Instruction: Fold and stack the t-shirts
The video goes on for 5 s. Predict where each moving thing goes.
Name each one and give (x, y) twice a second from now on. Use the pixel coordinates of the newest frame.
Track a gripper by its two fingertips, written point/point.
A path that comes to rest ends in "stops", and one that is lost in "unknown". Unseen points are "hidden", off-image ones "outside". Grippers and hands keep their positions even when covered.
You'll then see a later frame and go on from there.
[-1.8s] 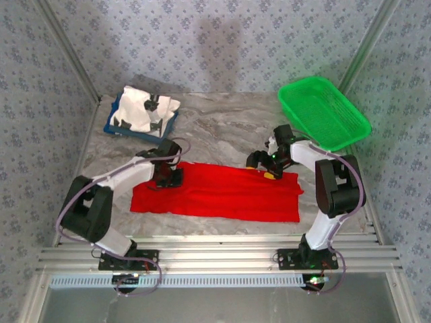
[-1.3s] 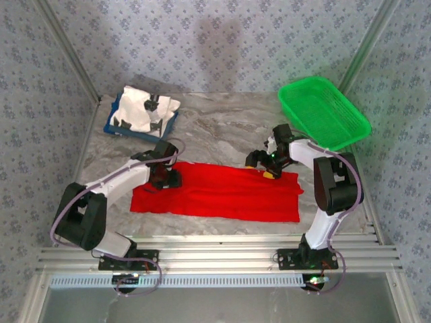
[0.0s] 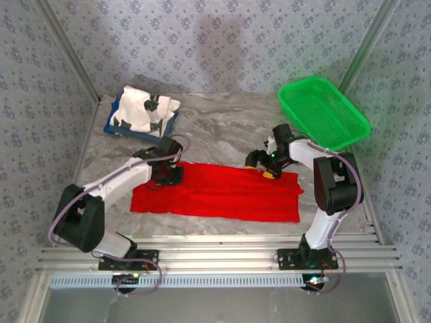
red t-shirt with teddy bear print: (215, 191) (215, 191) (215, 191) (215, 192) (218, 192) (225, 178) (230, 165) (222, 162) stops
robot's left gripper: (176, 181)/(176, 181) (179, 197)/(179, 197) (182, 208)/(182, 208) (171, 203)/(188, 199) (157, 194)/(167, 190) (180, 145)/(189, 144) (202, 117)/(210, 114) (211, 111)/(220, 104) (190, 104)/(206, 97) (181, 213)/(193, 207) (193, 215)/(204, 209)
robot's right gripper: (247, 167)/(263, 175) (246, 164)/(262, 172) (245, 164)/(261, 172) (245, 164)/(261, 172) (253, 176)/(271, 183) (257, 186)/(275, 194) (240, 183)/(256, 195) (221, 188)/(238, 200) (242, 201)/(260, 211) (238, 209)/(252, 216) (237, 211)/(249, 217)

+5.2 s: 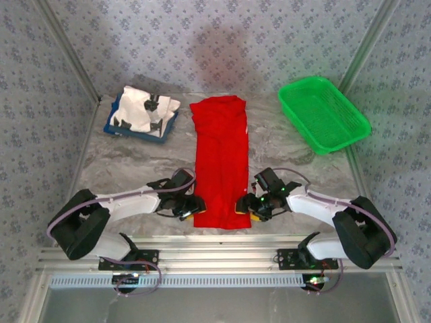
red t-shirt with teddy bear print: (221, 161) (222, 161) (220, 164) (220, 156) (218, 146) (217, 137) stops
robot's left gripper: (194, 215)/(204, 211) (211, 210)/(215, 208) (203, 214)/(203, 214) (204, 197)/(204, 197) (200, 165)/(200, 165) (197, 148)/(197, 148) (200, 139)/(200, 139) (202, 136)/(204, 133) (201, 127)/(206, 120) (192, 142)/(195, 140) (198, 157)/(199, 157)
robot's right gripper: (237, 212)/(249, 217) (241, 215)/(247, 217) (241, 219)/(241, 220) (238, 198)/(239, 198) (237, 163)/(238, 163) (234, 144)/(234, 144) (237, 139)/(237, 139) (238, 137)/(241, 139) (240, 117)/(245, 123) (228, 159)/(228, 159) (230, 154)/(230, 154)

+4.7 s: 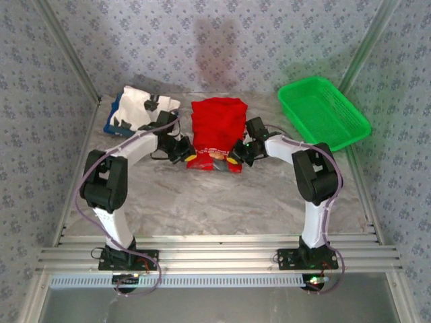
red t-shirt with teddy bear print: (218, 135) (218, 135) (218, 135) (218, 135) (218, 135) (219, 132) (220, 131) (220, 131) (220, 131) (220, 135) (224, 150)
robot's left gripper: (194, 157)/(195, 156) (201, 150)/(201, 149) (202, 131)/(205, 128) (195, 118)/(202, 111) (199, 145)/(201, 143) (201, 123)/(205, 121) (187, 133)/(198, 124) (191, 171)/(201, 161) (192, 170)/(202, 160) (200, 160)/(200, 160) (196, 186)/(196, 186)
robot's right gripper: (228, 159)/(229, 159) (229, 149)/(230, 149) (231, 129)/(232, 130) (236, 122)/(238, 124) (235, 135)/(236, 136) (235, 127)/(238, 130) (238, 120)/(246, 129) (240, 160)/(250, 170) (235, 155)/(244, 163) (239, 160)/(239, 160) (241, 191)/(242, 191)

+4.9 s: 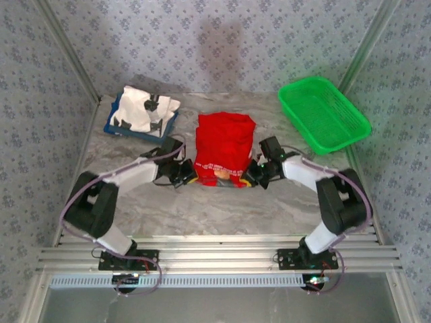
red t-shirt with teddy bear print: (224, 149) (226, 153) (228, 157) (228, 157) (227, 155) (227, 156) (227, 156) (227, 156) (230, 157) (232, 157) (222, 145)
robot's left gripper: (195, 178)/(195, 178) (195, 200)/(195, 200) (198, 164)/(198, 164) (203, 152)/(203, 152) (194, 145)/(203, 137) (194, 138)/(204, 130) (185, 165)/(196, 156) (192, 163)/(204, 152) (196, 162)/(207, 152) (223, 159)/(225, 158) (210, 137)/(211, 137)
robot's right gripper: (241, 181)/(242, 181) (245, 204)/(246, 205) (250, 168)/(251, 169) (252, 155)/(253, 156) (252, 141)/(258, 148) (256, 138)/(261, 145) (245, 152)/(249, 154) (248, 161)/(252, 163) (249, 161)/(251, 163) (248, 161)/(251, 163) (244, 149)/(256, 157)

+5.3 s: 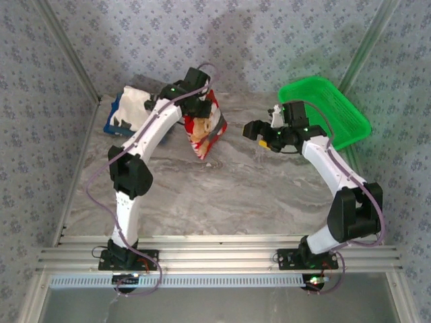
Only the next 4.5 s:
red t-shirt with teddy bear print: (205, 126) (189, 107) (171, 99) (152, 92) (145, 103) (142, 105) stops
robot's left gripper: (202, 111)/(203, 111) (184, 93)/(185, 93) (157, 80)/(158, 80) (142, 79)/(143, 79) (131, 100)/(133, 99) (103, 103)/(117, 90) (78, 109)/(96, 93) (99, 181)/(120, 167) (111, 168)/(133, 160) (118, 157)/(141, 153)
robot's right gripper: (243, 134)/(259, 143) (244, 143)/(260, 152) (240, 145)/(257, 153) (237, 150)/(254, 158) (230, 145)/(248, 154) (219, 143)/(238, 151) (260, 145)/(280, 153) (295, 163)/(317, 172) (292, 156)/(314, 160) (288, 155)/(311, 157)

